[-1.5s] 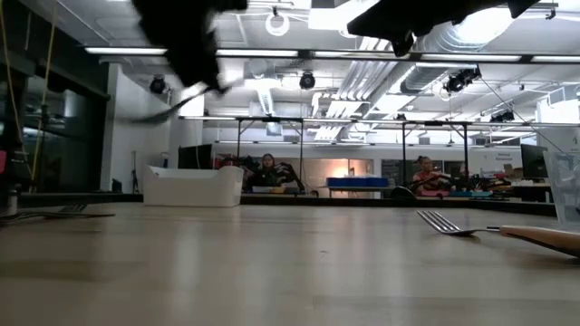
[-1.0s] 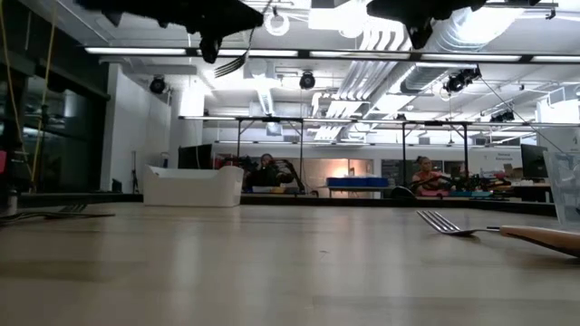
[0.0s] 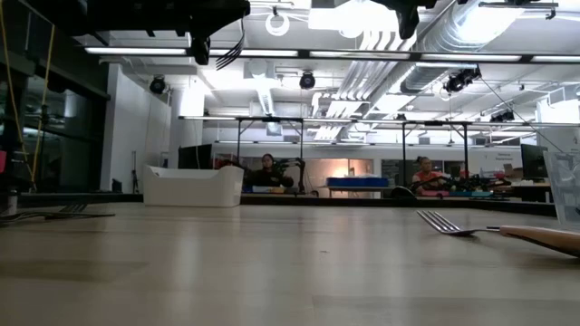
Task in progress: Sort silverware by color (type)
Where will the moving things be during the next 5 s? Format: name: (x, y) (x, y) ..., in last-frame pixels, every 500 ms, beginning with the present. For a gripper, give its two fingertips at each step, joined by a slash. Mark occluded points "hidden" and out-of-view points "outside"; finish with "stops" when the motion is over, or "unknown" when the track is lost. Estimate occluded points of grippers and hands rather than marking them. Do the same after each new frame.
silver metal fork: (239, 38) (240, 37) (241, 35) (234, 49) (201, 124) (189, 167) hidden hidden hidden hidden hidden
white plastic bin: (193, 187) (193, 187) (193, 187) (192, 187) (188, 187) (184, 187) (182, 187) (178, 187) stops
robot's left gripper: (250, 8)/(250, 8) (250, 7)/(250, 7) outside (237, 49)/(237, 49) (202, 146)/(202, 146) (202, 163)/(202, 163) (188, 170)/(188, 170) (180, 193)/(180, 193) (181, 193)/(181, 194) (183, 181)/(186, 183) (210, 120)/(215, 115)

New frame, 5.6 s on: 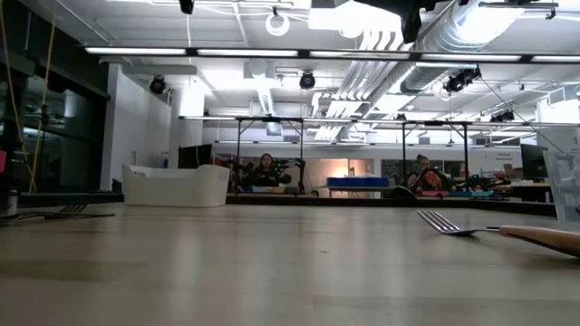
wooden-handled fork: (512, 234) (512, 234) (512, 234) (512, 234) (512, 234) (512, 234) (512, 234) (512, 234) (501, 205) (483, 157) (427, 116)
robot's right gripper: outside outside outside outside outside/(351, 0) outside/(390, 18) (469, 162)/(504, 174) (479, 247)/(511, 245) (490, 248)/(493, 248) (440, 195)/(441, 195) (410, 115)/(410, 115)

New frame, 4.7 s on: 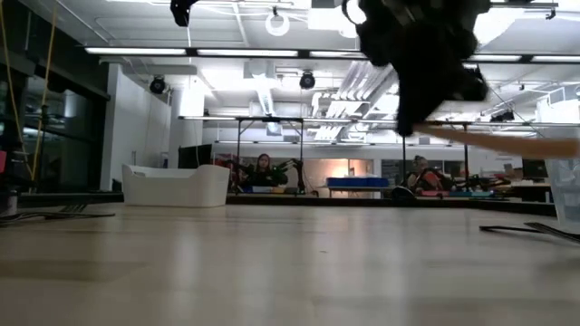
wooden-handled fork: (476, 138) (395, 101) (327, 48) (307, 14) (300, 12) (294, 12) (290, 14) (285, 17) (277, 23) (256, 21) (227, 14)
robot's left gripper: outside outside outside outside outside (284, 4)/outside (306, 5)/outside (303, 2)/outside (302, 12)/(302, 7) outside outside
robot's right gripper: (400, 134)/(401, 135) (408, 125)/(408, 126) (305, 7)/(305, 7) outside outside outside outside outside outside outside outside/(350, 15)

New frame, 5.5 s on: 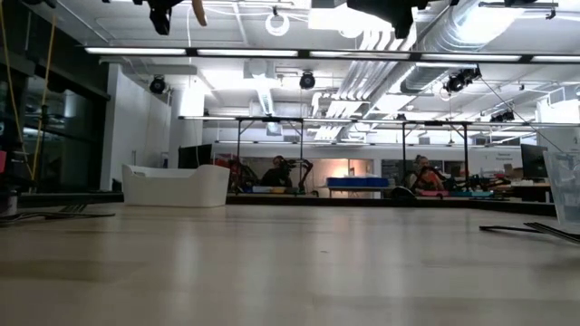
wooden-handled fork: (198, 7) (70, 14) hidden hidden hidden hidden hidden hidden hidden (14, 218) (14, 218)
robot's right gripper: outside/(347, 2) outside/(347, 3) outside/(348, 9) outside/(349, 13) outside/(349, 14) outside/(349, 20) outside/(350, 24) outside/(350, 25) outside/(350, 25) (346, 4)/(350, 27) (347, 6)/(350, 29)

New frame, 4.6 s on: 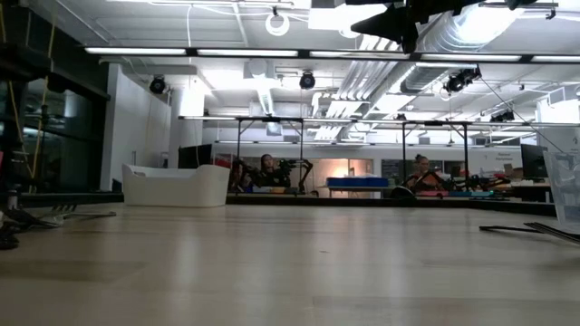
robot's left gripper: outside outside outside outside outside outside outside (22, 38)/(22, 38) (201, 6)/(201, 6) outside outside
robot's right gripper: (346, 4)/(350, 27) (347, 7)/(350, 29) (347, 8)/(350, 30) (347, 8)/(350, 30) (348, 16)/(352, 37) (349, 19)/(353, 40) (349, 19)/(353, 40) (349, 19)/(353, 40) (349, 19)/(353, 40) (350, 2)/(351, 31) outside/(349, 25)

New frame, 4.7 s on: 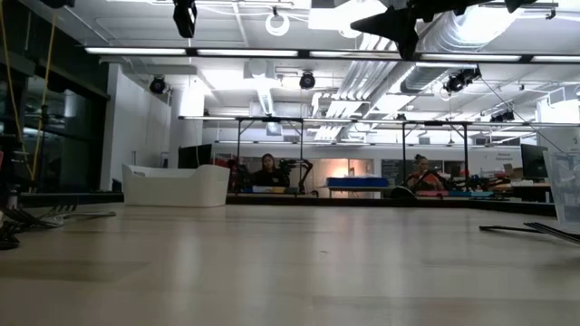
black fork: (538, 232) (538, 232) (538, 232) (538, 232) (538, 232) (524, 231) (509, 230) (434, 223) (344, 214) (336, 212) (347, 213)
clear plastic bin: (565, 188) (565, 188) (565, 188) (565, 188) (565, 188) (560, 190) (541, 193) (533, 193) (529, 193) stops
robot's right gripper: outside/(349, 25) outside/(352, 15) (424, 35)/(445, 65) (492, 154)/(519, 161) (523, 228)/(528, 219) (511, 234)/(513, 232) (480, 231)/(480, 231) (434, 175)/(434, 175) (334, 56)/(334, 56) (334, 58)/(334, 58) (325, 94)/(326, 95)

